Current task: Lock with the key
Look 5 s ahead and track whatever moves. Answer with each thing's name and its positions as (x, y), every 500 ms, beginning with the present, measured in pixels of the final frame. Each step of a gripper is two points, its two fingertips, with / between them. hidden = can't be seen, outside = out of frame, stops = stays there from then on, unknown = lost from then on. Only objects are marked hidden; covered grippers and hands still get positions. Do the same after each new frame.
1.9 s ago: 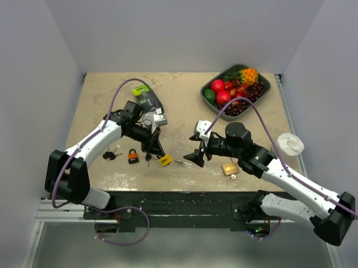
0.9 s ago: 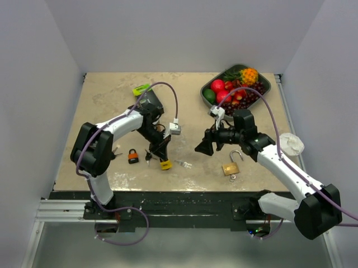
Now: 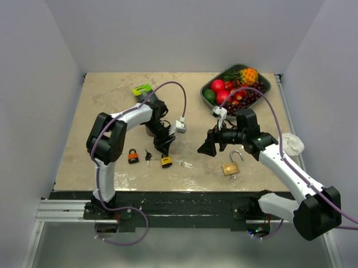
large brass padlock: (232, 165) (232, 165) (232, 165) (232, 165) (232, 165) (229, 164) (221, 159) (217, 156) (216, 156) (211, 155) (206, 153)
small silver key with ring: (233, 177) (233, 177) (233, 177) (233, 177) (233, 177) (230, 175) (224, 170) (220, 167) (220, 167) (218, 166) (216, 164)
robot's left gripper: (169, 151)/(168, 156) (171, 131)/(171, 146) (156, 116)/(165, 132) (153, 117)/(163, 131) (154, 116)/(164, 130) (153, 115)/(164, 128) (153, 114)/(164, 127) (152, 113)/(163, 126) (151, 113)/(162, 126) (151, 121)/(161, 132) (157, 125)/(161, 143)
robot's right gripper: (198, 150)/(205, 141) (208, 143)/(218, 132) (219, 140)/(235, 132) (224, 166)/(244, 167) (223, 169)/(242, 170) (221, 172)/(239, 172) (212, 166)/(225, 163) (208, 162)/(222, 154) (210, 162)/(221, 155) (207, 159)/(215, 152) (204, 154)/(207, 144)

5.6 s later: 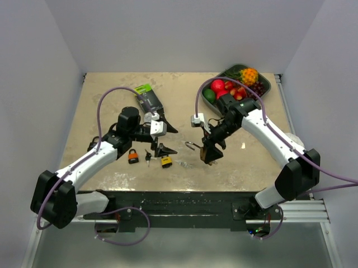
large brass padlock: (199, 151) (199, 151) (195, 147) (189, 138) (190, 138) (190, 137) (189, 138) (188, 140) (188, 139) (189, 138) (190, 136)
small silver key with ring: (213, 162) (212, 162) (208, 155) (201, 144) (202, 144) (202, 142) hidden hidden hidden hidden hidden
robot's left gripper: (177, 132)/(177, 151) (187, 139)/(186, 152) (187, 146)/(187, 146) (179, 138)/(179, 139) (179, 136)/(179, 136) (179, 133)/(179, 134) (179, 135)/(179, 135) (179, 137)/(179, 137) (182, 137)/(182, 138) (183, 139)/(183, 139) (185, 138)/(185, 139)
robot's right gripper: (205, 161)/(204, 150) (203, 161)/(200, 150) (203, 161)/(201, 149) (205, 142)/(209, 123) (204, 152)/(206, 132) (194, 149)/(194, 136) (192, 147)/(191, 143) (191, 149)/(191, 146) (190, 146)/(190, 143) stops

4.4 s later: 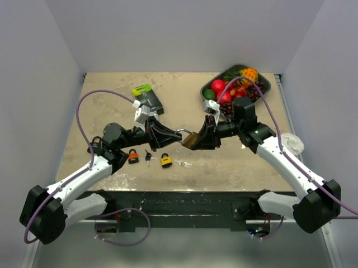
large brass padlock: (189, 138) (190, 137) (192, 135) (193, 137) (192, 137) (181, 134) (182, 131) (182, 130) (182, 129) (182, 129) (182, 135)
small silver key with ring: hidden hidden hidden hidden hidden (191, 141) (195, 137) (196, 135) hidden hidden hidden
robot's left gripper: (183, 139)/(183, 139) (185, 139)/(185, 139) (189, 134)/(189, 134) (189, 139)/(189, 140) (189, 139)/(190, 140) (172, 133)/(172, 134) (171, 130)/(171, 131) (171, 130)/(171, 130) (171, 130)/(171, 130) (171, 129)/(171, 129) (170, 130)/(170, 136)
robot's right gripper: (189, 147)/(189, 144) (189, 146)/(189, 143) (193, 143)/(193, 139) (196, 145)/(195, 141) (196, 145)/(197, 142) (198, 141)/(196, 124) (195, 144)/(196, 124) (184, 141)/(185, 122) (181, 132)/(182, 125) (180, 132)/(181, 127) (181, 137)/(181, 134)

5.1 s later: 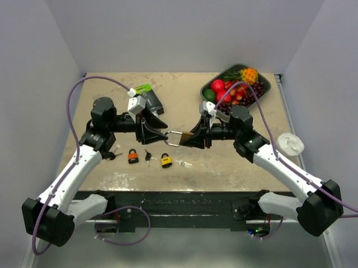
large brass padlock: (182, 139) (182, 141) (182, 141) (182, 141) (183, 145) (181, 146) (179, 141) (178, 138) (177, 135) (173, 132) (172, 132)
small silver key with ring: hidden hidden hidden hidden hidden hidden hidden (191, 139) (195, 135) (208, 137) (213, 151)
robot's left gripper: (168, 126)/(168, 136) (171, 143)/(170, 148) (171, 144)/(171, 147) (171, 144)/(171, 145) (176, 149)/(176, 149) (173, 149)/(173, 149) (168, 141)/(168, 142) (168, 141)/(168, 142) (168, 139)/(168, 140) (164, 137)/(165, 137) (163, 136)/(163, 137)
robot's right gripper: (182, 141)/(182, 138) (183, 144)/(183, 141) (183, 145)/(183, 142) (182, 145)/(182, 142) (180, 149)/(180, 146) (181, 151)/(180, 148) (191, 145)/(191, 134) (191, 142)/(191, 139) (196, 137)/(196, 137) (210, 140)/(210, 140) (216, 154)/(216, 154)

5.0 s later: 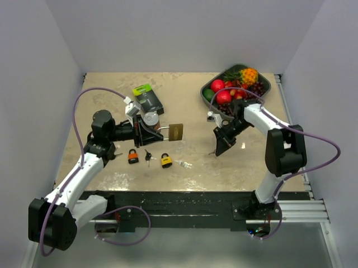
large brass padlock: (172, 132) (171, 135) (171, 137) (170, 142) (177, 149) (185, 150) (189, 148) (190, 147) (192, 146) (202, 152) (203, 157)
small silver key with ring: (214, 152) (216, 161) (217, 165) stops
robot's left gripper: (163, 136)/(163, 137) (163, 138)/(163, 139) (162, 141)/(162, 141) (161, 144)/(161, 145) (167, 149)/(168, 150) (178, 151)/(178, 151) (184, 150)/(184, 150) (185, 147)/(185, 147) (181, 142)/(186, 145) (157, 119)/(165, 122) (153, 120)/(162, 122)
robot's right gripper: (217, 155)/(217, 155) (220, 163)/(220, 163) (221, 166)/(221, 165) (220, 162)/(222, 156) (211, 140)/(217, 120) (199, 142)/(204, 121) (191, 161)/(193, 139) (189, 153)/(192, 137) (192, 152)/(197, 138) (194, 151)/(207, 146) (194, 157)/(207, 156)

